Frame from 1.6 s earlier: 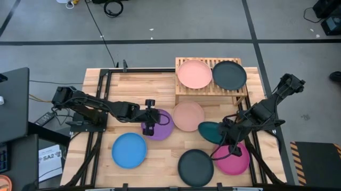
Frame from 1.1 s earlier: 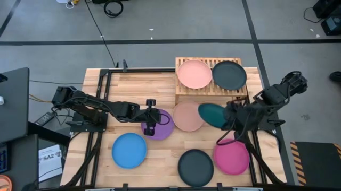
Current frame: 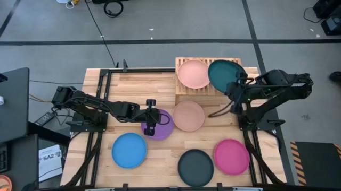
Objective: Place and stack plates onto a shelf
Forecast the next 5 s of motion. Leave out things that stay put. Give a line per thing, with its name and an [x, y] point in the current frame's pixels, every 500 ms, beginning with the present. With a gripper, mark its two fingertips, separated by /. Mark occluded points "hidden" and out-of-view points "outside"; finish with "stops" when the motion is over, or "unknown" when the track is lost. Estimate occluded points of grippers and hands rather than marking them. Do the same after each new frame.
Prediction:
teal plate: [226, 77] [230, 77] [233, 77] [236, 77] [233, 75] [231, 73] stops
robot's right gripper: [225, 94]/[225, 93] [228, 86]/[228, 86] [233, 89]/[234, 89] [232, 92]/[232, 92] [230, 89]/[230, 89] [228, 88]/[228, 88] [228, 87]/[229, 87] [228, 89]/[229, 87] [228, 88]/[230, 84] [228, 89]/[230, 84] [224, 97]/[225, 92]

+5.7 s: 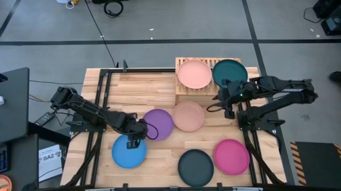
blue plate: [129, 151] [129, 151] [129, 151] [130, 151] [132, 151] [133, 151] [135, 157] [138, 165] [155, 147] [171, 118] [178, 86]
robot's left gripper: [137, 131]/[137, 136] [129, 131]/[130, 135] [129, 131]/[130, 135] [134, 132]/[134, 136] [134, 132]/[135, 136] [135, 133]/[135, 136] [132, 141]/[132, 141] [137, 148]/[137, 148] [154, 135]/[154, 135] [164, 104]/[164, 104] [165, 80]/[165, 80]
robot's right gripper: [213, 106]/[212, 100] [208, 117]/[207, 112] [203, 126]/[202, 121] [202, 132]/[200, 127] [201, 133]/[200, 128] [201, 133]/[200, 128] [201, 133]/[200, 128] [204, 134]/[202, 129] [206, 133]/[204, 128] [209, 132]/[207, 127] [209, 132]/[207, 127]

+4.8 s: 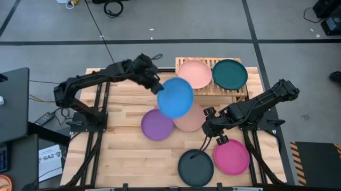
blue plate: [175, 98] [181, 69] [188, 68] [192, 69] [192, 68] [192, 69] [193, 69] [193, 70] [193, 70] stops
robot's left gripper: [163, 89]/[164, 89] [167, 68]/[167, 68] [174, 69]/[174, 69] [178, 70]/[178, 70] stops

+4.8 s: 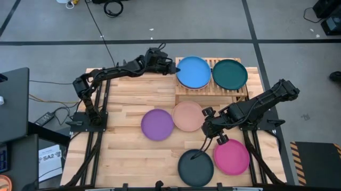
robot's left gripper: [178, 70]/[180, 70] [177, 72]/[179, 72] [175, 70]/[178, 70] [167, 64]/[169, 66] [165, 87]/[166, 92] [166, 106]/[166, 111] [167, 113]/[166, 117] stops
robot's right gripper: [208, 132]/[206, 127] [208, 132]/[206, 127] [208, 132]/[206, 127] [207, 134]/[206, 129] [203, 140]/[203, 135] [203, 146]/[203, 141] [202, 152]/[202, 147] [203, 152]/[204, 148] [203, 150]/[204, 146] [200, 151]/[201, 147] [198, 154]/[199, 151]

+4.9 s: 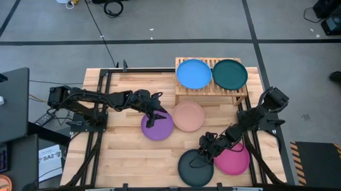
dark gray plate: [196, 168] [197, 168] [198, 170] [198, 164] [205, 149] [215, 111] [224, 79] [234, 69] [237, 70] [234, 70] [231, 71]
robot's right gripper: [198, 154]/[199, 150] [199, 153]/[199, 152] [198, 154]/[198, 154] [199, 148]/[199, 148] [206, 134]/[206, 134] [223, 95]/[223, 94] [237, 66]/[237, 66] [249, 58]/[250, 58] [252, 60]/[252, 60] [248, 62]/[248, 62] [245, 63]/[245, 63]

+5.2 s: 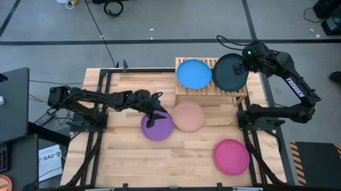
robot's left gripper: [168, 113]/[167, 117] [168, 113]/[167, 117] [168, 113]/[167, 117] [168, 113]/[167, 117] [168, 113]/[167, 117] [168, 113]/[167, 117] [171, 111]/[171, 116] [173, 112]/[173, 117] [187, 118]/[186, 124] [189, 124]/[187, 129] [183, 127]/[181, 131]
robot's right gripper: [245, 63]/[246, 63] [245, 63]/[246, 63] [243, 64]/[247, 62] [242, 64]/[249, 62] [242, 65]/[249, 62] [241, 71]/[248, 68] [226, 83]/[230, 79] [204, 102]/[205, 96] [201, 115]/[201, 108] stops

